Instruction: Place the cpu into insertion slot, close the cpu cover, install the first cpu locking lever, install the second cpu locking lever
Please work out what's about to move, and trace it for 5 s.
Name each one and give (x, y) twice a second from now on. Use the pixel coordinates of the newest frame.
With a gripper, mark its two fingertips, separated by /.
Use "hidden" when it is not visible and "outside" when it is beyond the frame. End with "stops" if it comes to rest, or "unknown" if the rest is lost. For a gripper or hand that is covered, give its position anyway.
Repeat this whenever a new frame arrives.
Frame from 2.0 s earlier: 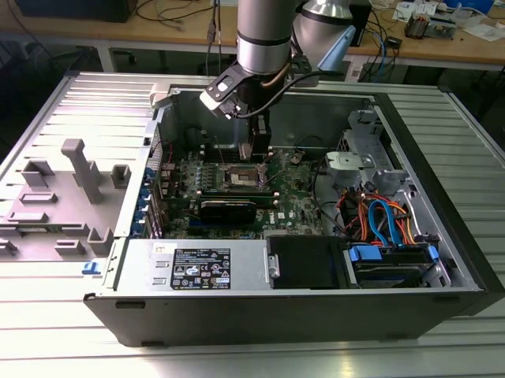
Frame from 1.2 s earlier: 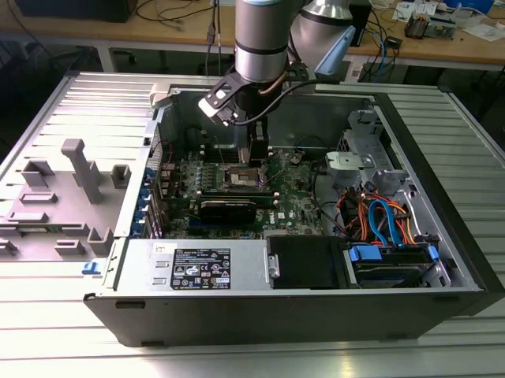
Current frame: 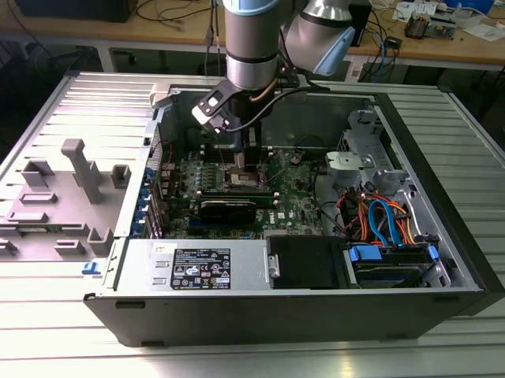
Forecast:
gripper: (250, 170)/(249, 154) (249, 173)/(248, 157) (248, 175)/(248, 159) (248, 175)/(247, 159) (248, 174)/(247, 159) (248, 174)/(247, 158) (248, 174)/(247, 159) (248, 174)/(247, 158) (247, 177)/(247, 161) (246, 180)/(245, 164) (246, 182)/(245, 166)

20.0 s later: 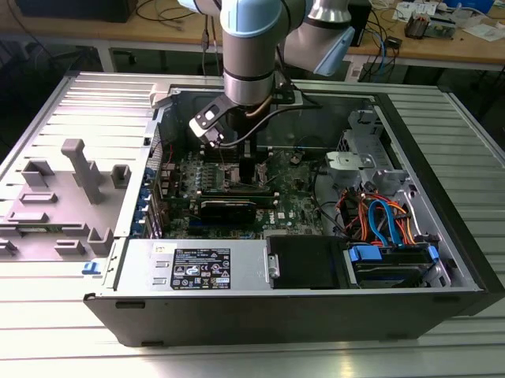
gripper: (246, 181)/(246, 160) (246, 179)/(246, 162) (246, 175)/(246, 167) (246, 171)/(246, 170) (246, 170)/(246, 170) (246, 170)/(246, 170) (246, 170)/(246, 169) (249, 170)/(249, 169) (250, 168)/(250, 168) stops

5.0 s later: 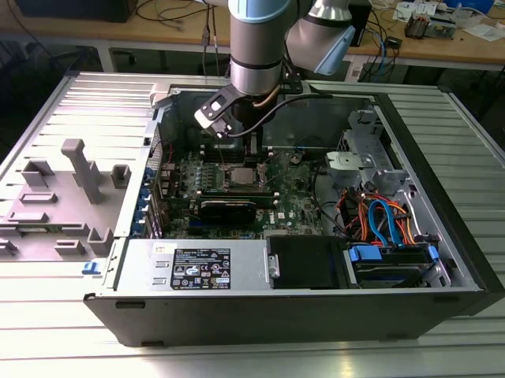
gripper: (251, 166)/(250, 166) (252, 166)/(252, 166) (257, 166)/(257, 166) (258, 164)/(258, 164) (260, 164)/(260, 163) (261, 163)/(261, 163) (261, 161)/(261, 161) stops

